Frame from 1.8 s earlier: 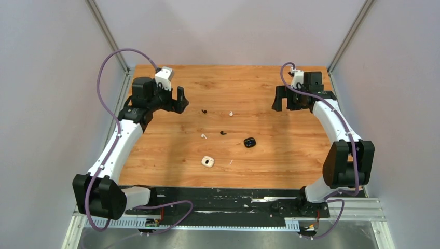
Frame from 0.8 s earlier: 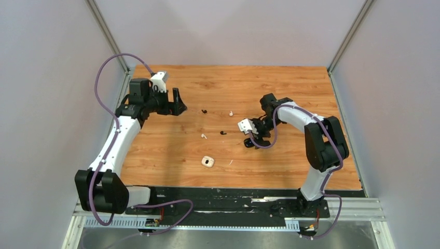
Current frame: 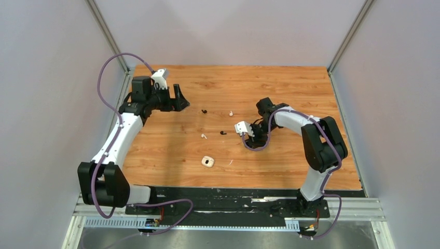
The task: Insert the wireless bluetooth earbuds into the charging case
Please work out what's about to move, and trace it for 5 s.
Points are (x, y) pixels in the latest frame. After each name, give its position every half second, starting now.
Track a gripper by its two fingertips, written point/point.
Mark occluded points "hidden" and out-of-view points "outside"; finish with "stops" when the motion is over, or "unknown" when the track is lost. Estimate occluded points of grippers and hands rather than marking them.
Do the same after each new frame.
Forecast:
black charging case: (250, 142) (240, 117) (231, 92) (222, 70) (221, 69) (221, 69) (222, 72) (224, 83) (224, 90) (224, 89) (223, 87)
robot's left gripper: (173, 103)/(188, 103) (187, 79)/(199, 81) (213, 68)/(221, 79) (214, 68)/(221, 76) (215, 68)/(220, 75) (219, 70)/(223, 75) (222, 72)/(223, 74) (224, 85)/(224, 89) (223, 92)/(224, 96) stops
robot's right gripper: (252, 148)/(250, 140) (242, 105)/(244, 96) (228, 74)/(233, 65) (222, 76)/(226, 66) (221, 76)/(224, 66) (220, 77)/(223, 67) (222, 90)/(228, 65) (239, 90)/(242, 67) (231, 97)/(231, 82) (227, 96)/(229, 82) (226, 90)/(231, 77)

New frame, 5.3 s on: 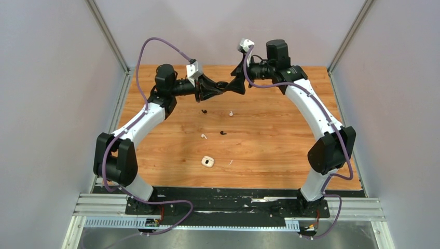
black charging case: (222, 86) (225, 89) (224, 88) (225, 89) (225, 89) (224, 88) (224, 89) (221, 94) (219, 96) stops
robot's left gripper: (222, 88)/(223, 92) (224, 93)/(224, 97) (224, 93)/(225, 96) (225, 93)/(225, 96) (225, 93)/(225, 97) (224, 93)/(225, 96) (221, 88)/(225, 100) (215, 71)/(219, 82) (215, 85)/(218, 91) (216, 85)/(219, 92) (218, 88)/(220, 92)
robot's right gripper: (226, 87)/(232, 74) (228, 79)/(234, 67) (230, 85)/(235, 69) (231, 89)/(233, 78) (229, 90)/(231, 81) (228, 87)/(228, 86) (228, 86)/(228, 85) (224, 93)/(224, 92) stops

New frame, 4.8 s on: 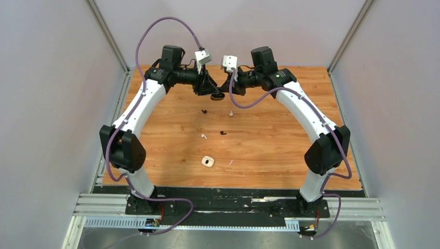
black charging case: (217, 96) (217, 96) (217, 96) (217, 95) (209, 88) (201, 82) (192, 78) (186, 78) stops
robot's left gripper: (217, 86)/(219, 92) (218, 87)/(220, 92) (218, 86)/(220, 90) (219, 89)/(219, 89) (218, 88)/(218, 89) (204, 80)/(205, 82) (192, 75)/(193, 76) (182, 71)/(183, 72) stops
robot's right gripper: (221, 90)/(221, 89) (221, 91)/(221, 90) (221, 91)/(221, 90) (221, 90)/(221, 89) (228, 85)/(232, 69) (236, 104)/(237, 96) (229, 126)/(228, 119) (214, 112)/(216, 104) (207, 111)/(213, 107) (204, 114)/(209, 112) (205, 111)/(209, 110)

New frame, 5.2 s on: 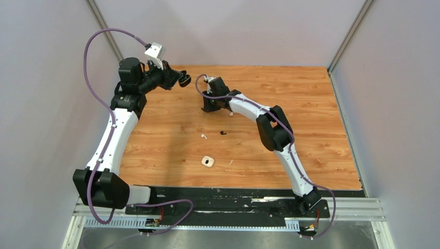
black earbud: (204, 109) (205, 108) (206, 107) (206, 107) (206, 107) (206, 107) hidden hidden hidden (217, 127) (217, 127)
robot's right gripper: (206, 110)/(209, 109) (208, 108)/(210, 107) (216, 114)/(218, 112) (206, 102)/(209, 96) (203, 106)/(205, 101) (204, 108)/(205, 104) (204, 107)/(206, 104) (206, 109)/(207, 107) (216, 127)/(217, 123) (211, 121)/(213, 115) (215, 127)/(216, 122)

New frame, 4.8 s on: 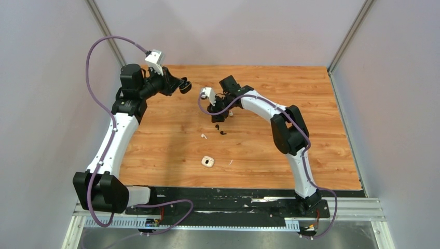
black charging case: (185, 86) (186, 86) (186, 86) (186, 86) (186, 86) (186, 86) (186, 86) (186, 87) (193, 86) (201, 85) (208, 85)
black earbud: (217, 127) (217, 127) (217, 127) (217, 127) (217, 126) hidden hidden hidden hidden hidden (222, 74)
robot's left gripper: (180, 80)/(182, 80) (181, 80)/(182, 81) (180, 80)/(182, 81) (180, 80)/(182, 80) (181, 80)/(182, 81) (181, 80)/(182, 81) (181, 80)/(182, 81) (181, 81)/(183, 81) (182, 81)/(183, 82) (188, 83)/(189, 84) (207, 79)/(208, 80)
robot's right gripper: (213, 122)/(214, 116) (214, 124)/(215, 119) (216, 127)/(216, 123) (216, 127)/(216, 124) (216, 127)/(217, 122) (215, 125)/(217, 121) (215, 124)/(219, 119) (217, 124)/(220, 122) (218, 125)/(219, 124) (227, 95)/(228, 94) (221, 77)/(222, 74)

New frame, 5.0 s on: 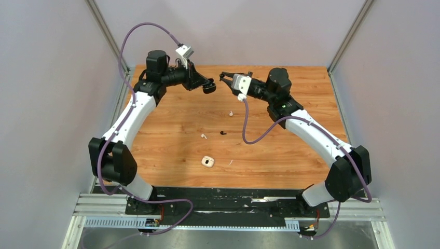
robot's right gripper: (221, 77)/(222, 74) (218, 84)/(218, 81) (216, 87)/(216, 85) (217, 86)/(218, 84) (218, 86)/(218, 84) (219, 87)/(219, 85) (219, 87)/(219, 84) (218, 87)/(218, 84) (216, 85)/(216, 83) stops

